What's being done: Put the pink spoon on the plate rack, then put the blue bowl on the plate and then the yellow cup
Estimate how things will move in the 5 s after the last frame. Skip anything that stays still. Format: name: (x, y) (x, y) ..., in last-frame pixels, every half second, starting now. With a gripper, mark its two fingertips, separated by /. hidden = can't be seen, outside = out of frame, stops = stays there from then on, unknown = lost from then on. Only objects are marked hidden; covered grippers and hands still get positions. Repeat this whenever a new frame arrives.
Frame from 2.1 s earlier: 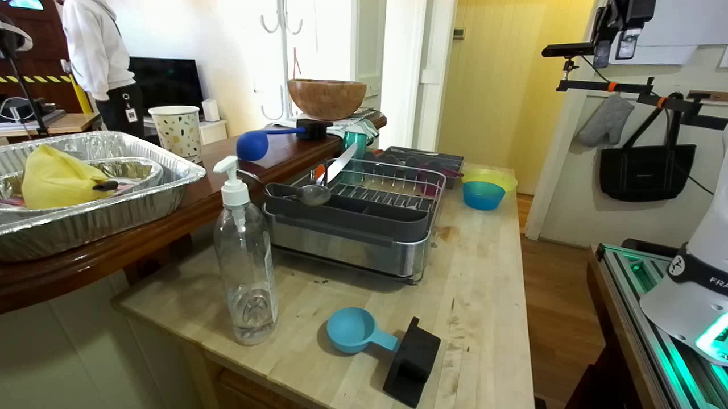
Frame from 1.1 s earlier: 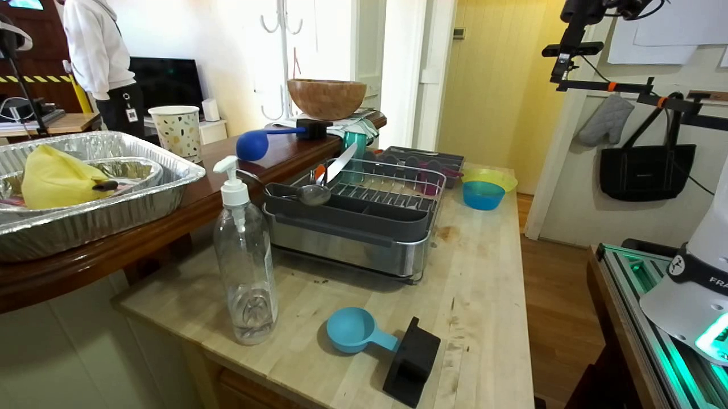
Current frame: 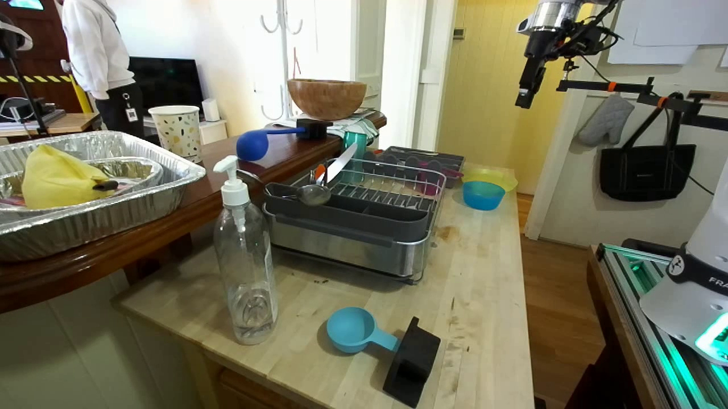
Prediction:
pink spoon: (439, 170) (439, 170) (439, 170) (439, 170) (439, 170) (439, 170) (437, 169) (434, 164) (433, 153) (453, 134) (465, 128)
gripper: (525, 109)/(520, 108) (496, 120)/(489, 119) (481, 140)/(474, 139) (472, 155)/(465, 155) (462, 166)/(454, 167) (454, 172)/(447, 174) (447, 175)/(445, 176) (444, 173)/(442, 173) (444, 164)/(442, 164) (462, 143)/(460, 143) (482, 135)/(482, 135)

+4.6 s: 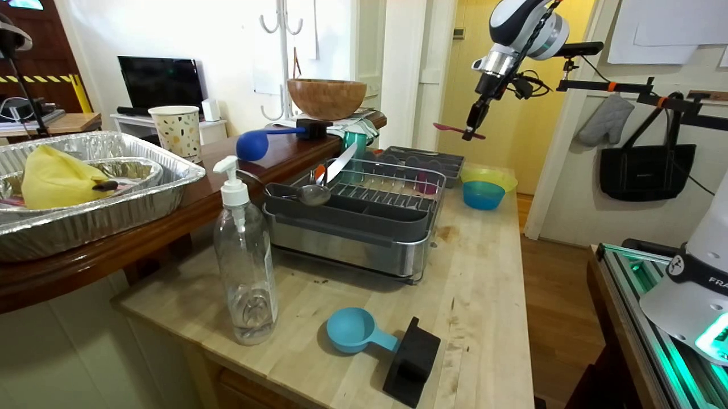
pink spoon: (457, 131) (467, 127) (462, 130) (452, 139) (443, 147) (435, 150) (428, 153) (422, 156) hidden hidden hidden
gripper: (467, 141)/(466, 141) (483, 135)/(483, 135) (473, 137)/(473, 138) (462, 146)/(462, 147) (453, 154)/(453, 155) (442, 157)/(441, 158) (434, 160)/(433, 161) (435, 152)/(431, 156) (434, 142)/(427, 143) (447, 146)/(440, 146) (472, 148)/(465, 147)

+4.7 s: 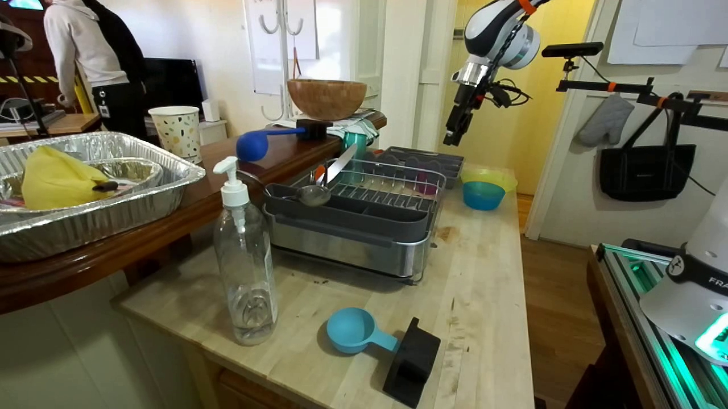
blue bowl: (483, 195) (483, 195) (483, 195) (483, 195) (483, 195) (483, 195) (483, 195) (484, 195) (481, 194) (477, 185) (488, 169)
gripper: (454, 146)/(447, 146) (482, 152)/(475, 151) (504, 166)/(498, 166) (515, 175)/(506, 177) (509, 171)/(497, 173) (505, 179)/(493, 180) (500, 189)/(494, 190) (494, 192)/(493, 192) (490, 191)/(490, 191) (486, 182)/(486, 182) (499, 168)/(498, 168)

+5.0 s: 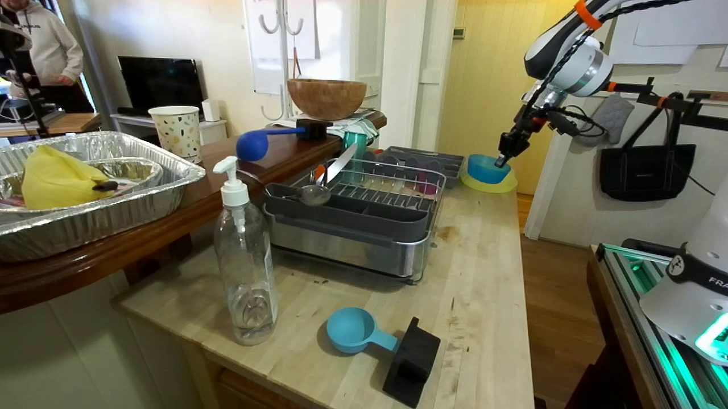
blue bowl: (488, 169) (504, 155) (502, 158) (499, 163) (496, 167) (492, 169) (488, 172) stops
gripper: (499, 168)/(498, 168) (517, 157)/(516, 157) (512, 150)/(512, 150) (509, 162)/(509, 162) (512, 168)/(511, 168) (509, 170)/(508, 169) (502, 172)/(501, 172) (504, 174)/(499, 172) (504, 153)/(490, 149) (493, 144)/(478, 139) (469, 145)/(453, 138)

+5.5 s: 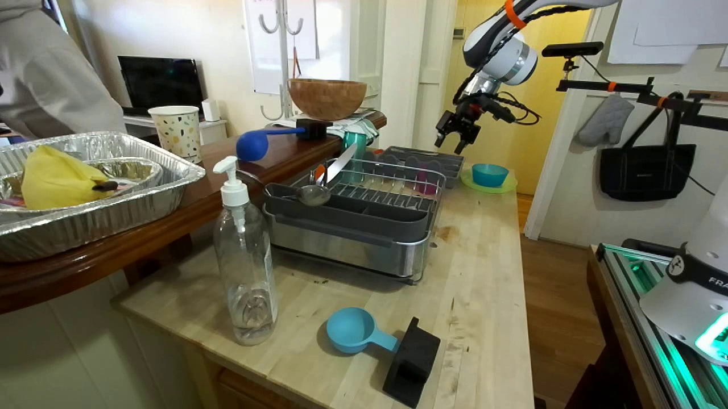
pink cup: (428, 184) (428, 184) (428, 184) (426, 180) (427, 168) (444, 152) (467, 143) (488, 140) (501, 144) (504, 146) (498, 150)
gripper: (456, 154)/(438, 148) (451, 167)/(432, 161) (443, 173)/(432, 170) (436, 174)/(435, 174) (436, 165)/(435, 165) (454, 152)/(453, 152) (480, 137)/(479, 137) (500, 136)/(499, 135) (512, 144)/(511, 144) (517, 148)/(516, 147) (509, 147)/(509, 147)

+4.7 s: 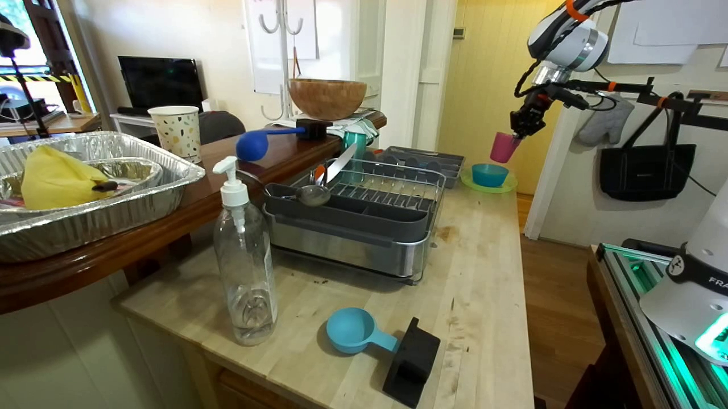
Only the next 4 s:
pink cup: (504, 147) (496, 151) (489, 157) (491, 160) (493, 162) stops
gripper: (515, 146)/(514, 146) (506, 149)/(505, 149) (498, 155)/(498, 155) (500, 157)/(499, 157) (502, 158)/(500, 158) (507, 157)/(496, 157) (510, 151)/(492, 151) (508, 134)/(491, 133) (509, 124)/(493, 123)

